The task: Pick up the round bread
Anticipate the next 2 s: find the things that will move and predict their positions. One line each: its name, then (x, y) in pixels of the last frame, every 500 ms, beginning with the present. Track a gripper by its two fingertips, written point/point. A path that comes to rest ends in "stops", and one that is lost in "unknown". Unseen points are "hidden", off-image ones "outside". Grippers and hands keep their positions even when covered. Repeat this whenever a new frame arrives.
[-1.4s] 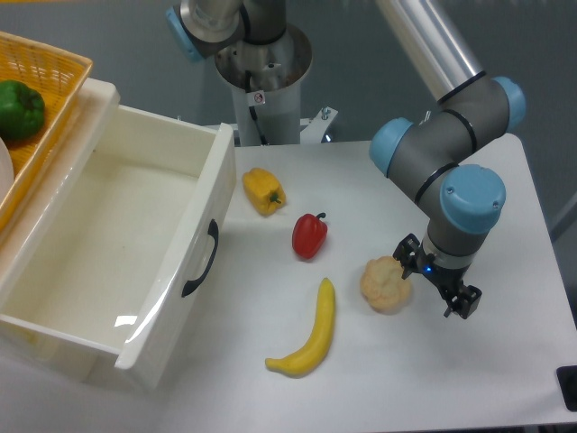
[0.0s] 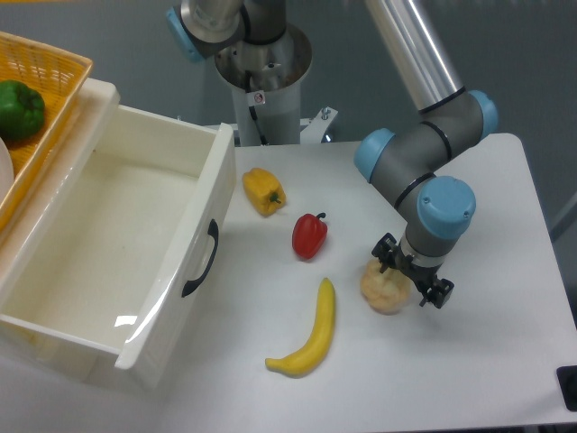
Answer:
round bread: (385, 284) (388, 289) (395, 291) (419, 288) (438, 285)
robot gripper: (381, 271)/(422, 305) (389, 279)/(412, 298) (402, 286)/(411, 293) (428, 284)/(436, 291) (448, 282)/(456, 290)

